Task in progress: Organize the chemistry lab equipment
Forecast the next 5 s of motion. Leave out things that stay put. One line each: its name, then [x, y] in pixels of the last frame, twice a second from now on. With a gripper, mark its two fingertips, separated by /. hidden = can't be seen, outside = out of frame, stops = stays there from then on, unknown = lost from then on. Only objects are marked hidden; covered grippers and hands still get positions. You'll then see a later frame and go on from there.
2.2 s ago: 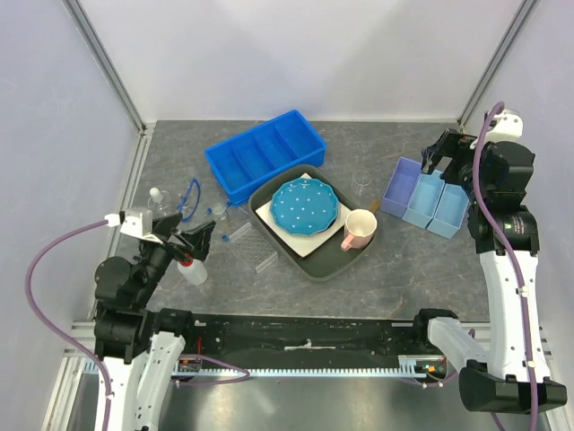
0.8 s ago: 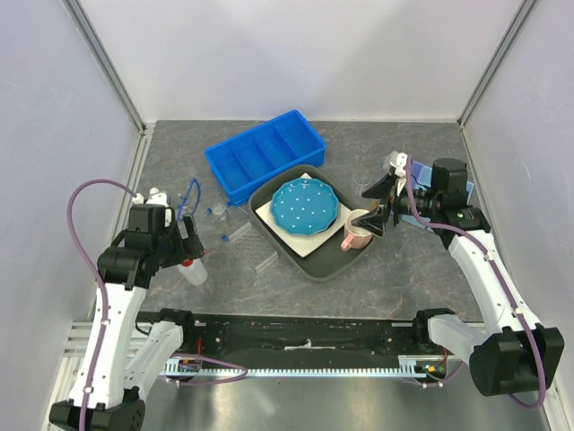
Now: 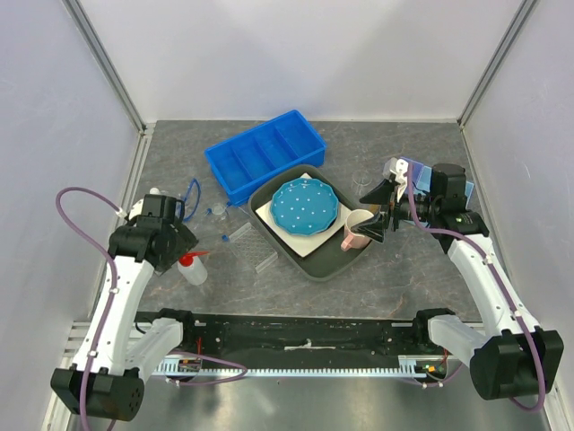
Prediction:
wash bottle with red spout: [192, 268] [193, 269] [197, 270] [218, 264] [270, 254] [308, 248] [313, 248] [303, 221] [301, 179] [304, 132] [299, 134]
robot's left gripper: [170, 265]/[191, 245] [175, 268]/[192, 251] [183, 263]/[191, 255] [198, 257]/[207, 250] [253, 245]/[260, 243] [291, 234]/[298, 234] [294, 231]/[301, 231] [251, 203]/[277, 207] [203, 218]/[235, 224] stops
robot's right gripper: [352, 227]/[359, 200] [352, 227]/[360, 200] [352, 228]/[359, 200] [352, 230]/[358, 202] [334, 259]/[329, 228] [318, 265]/[314, 237] [313, 253]/[312, 242] [310, 242]/[311, 232] [292, 161]/[298, 153] [303, 134]/[311, 129] [296, 141]/[306, 135]

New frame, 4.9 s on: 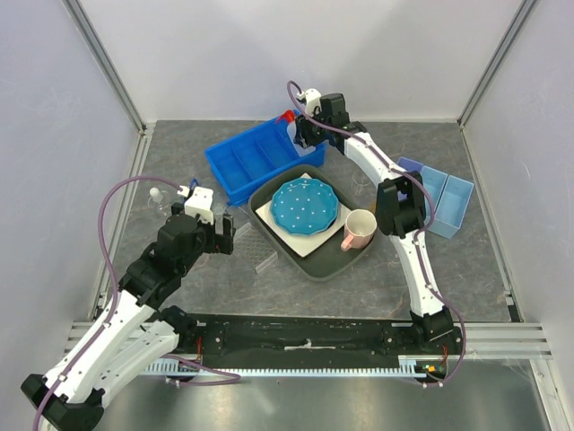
robot's left gripper: [202, 221]/[234, 228] [201, 220]/[233, 227] [199, 220]/[231, 226] [213, 230]/[242, 233] [222, 237]/[250, 239] [207, 223]/[234, 220] [211, 219]/[237, 218] stops
robot's right gripper: [297, 141]/[306, 135] [295, 146]/[312, 136] [315, 150]/[333, 125] [347, 201]/[363, 175] [358, 203]/[376, 180] [357, 202]/[375, 181] [357, 203]/[374, 181] [359, 203]/[376, 183] [366, 201]/[385, 184] [376, 192]/[397, 173] [388, 204]/[410, 185]

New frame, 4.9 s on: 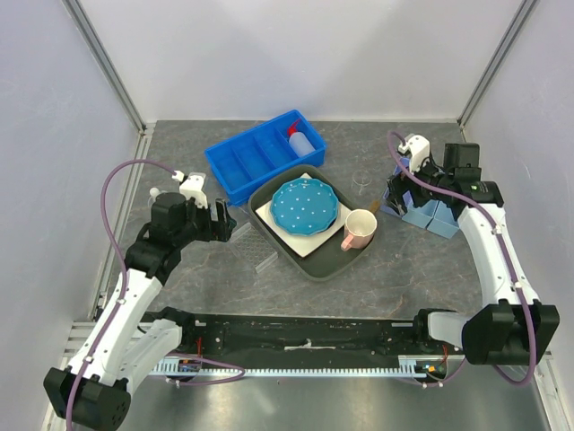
thin glass tube with bulb end: [410, 239] [410, 239] [410, 239] [410, 239] [410, 239] [410, 239] [409, 241] [407, 243] [380, 254] [354, 258] [343, 262]
robot's left gripper: [208, 218]/[235, 221] [210, 217]/[236, 221] [210, 217]/[236, 221] [210, 217]/[236, 221] [210, 217]/[236, 221] [211, 217]/[237, 222] [219, 217]/[242, 224] [245, 217]/[262, 230] [299, 236]/[310, 256] [330, 234]/[340, 258] [334, 241]/[344, 263]
robot's right gripper: [386, 201]/[408, 183] [395, 222]/[416, 204] [400, 228]/[416, 215] [403, 231]/[412, 223] [403, 236]/[411, 230] [405, 236]/[408, 234] [406, 236]/[407, 235] [405, 240]/[405, 239] [378, 252]/[378, 251] [355, 246]/[356, 245] [348, 249]/[348, 248]

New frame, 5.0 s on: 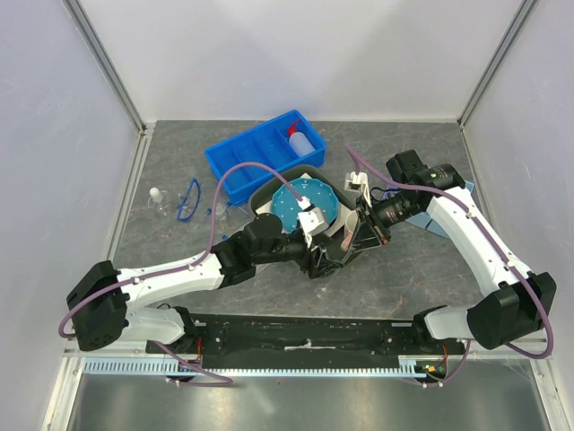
thin glass tube with bulb end: [343, 262] [342, 262] [341, 263] [341, 264] [329, 274] [311, 266] [301, 245] [291, 224] [285, 214] [285, 206] [286, 171]
robot's left gripper: [335, 242]/[344, 263] [339, 254]/[344, 269] [343, 267]/[344, 272] [344, 274]/[344, 274] [334, 282]/[334, 282] [318, 264]/[318, 264] [302, 218]/[302, 218] [296, 210]/[296, 210] [290, 209]/[291, 209] [277, 208]/[284, 208] [224, 197]/[249, 204]
robot's right gripper: [348, 249]/[348, 248] [348, 250]/[348, 249] [348, 250]/[348, 249] [348, 251]/[348, 249] [347, 246]/[347, 225] [345, 242]/[343, 215] [311, 249]/[309, 225] [289, 235]/[292, 220] [287, 226]/[288, 224] [287, 222]/[287, 221] [288, 169]/[289, 168]

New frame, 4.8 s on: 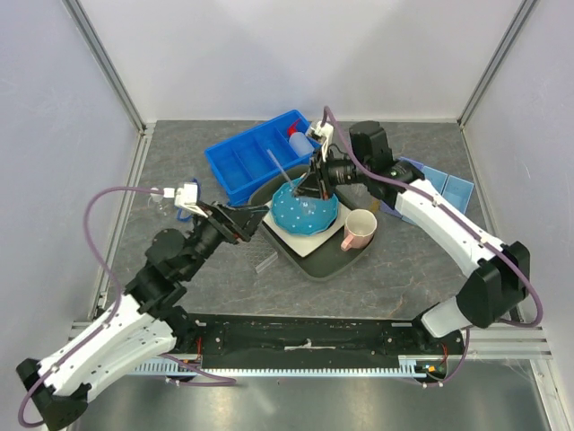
thin glass tube with bulb end: [291, 182] [280, 158] [270, 141] [271, 142] [272, 147] stops
robot's left gripper: [251, 205]/[267, 206] [212, 207]/[241, 217] [202, 219]/[233, 228] [195, 217]/[226, 225] [193, 215]/[225, 223] [194, 216]/[226, 224] [199, 216]/[229, 226] [200, 217]/[231, 227] [201, 218]/[231, 227] [204, 218]/[234, 228] [224, 219]/[252, 232]
robot's right gripper: [292, 192]/[293, 192] [283, 158]/[284, 157] [274, 149]/[275, 148] [272, 149]/[273, 149] [273, 155]/[278, 151] [287, 129]/[299, 119] [345, 153]/[364, 145] [368, 163]/[380, 159] [368, 176]/[375, 174] [370, 179]/[371, 179] [374, 172]/[375, 172]

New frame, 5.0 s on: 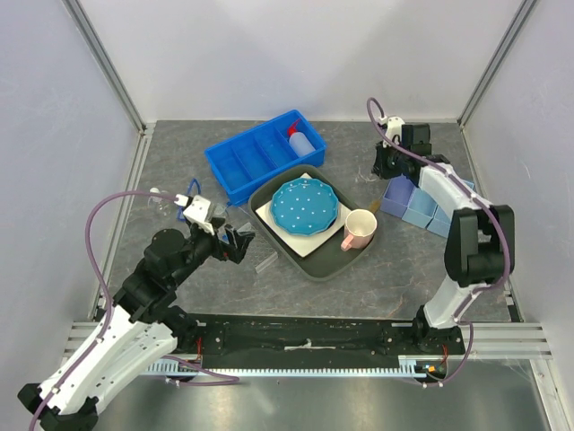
small glass beaker: [367, 174] [356, 166] [337, 172] [321, 180] [316, 185] [308, 188] [299, 186] [275, 175] [257, 157] [253, 151] [256, 157]
robot's left gripper: [227, 219]/[254, 231] [289, 201]/[307, 197] [306, 186]/[329, 176] [301, 186]/[314, 181] [307, 185]/[307, 185] [301, 188]/[301, 188] [291, 185]/[291, 185] [270, 179]/[270, 179] [245, 151]/[245, 151] [250, 153]/[250, 153] [247, 159]/[253, 157]
robot's right gripper: [374, 170]/[375, 170] [365, 158]/[366, 158] [326, 170]/[327, 169] [320, 173]/[321, 172] [318, 175]/[319, 173] [310, 183]/[314, 178] [299, 195]/[310, 178] [302, 198]/[314, 172] [308, 197]/[321, 171] [310, 198]/[322, 173] [313, 196]/[326, 172]

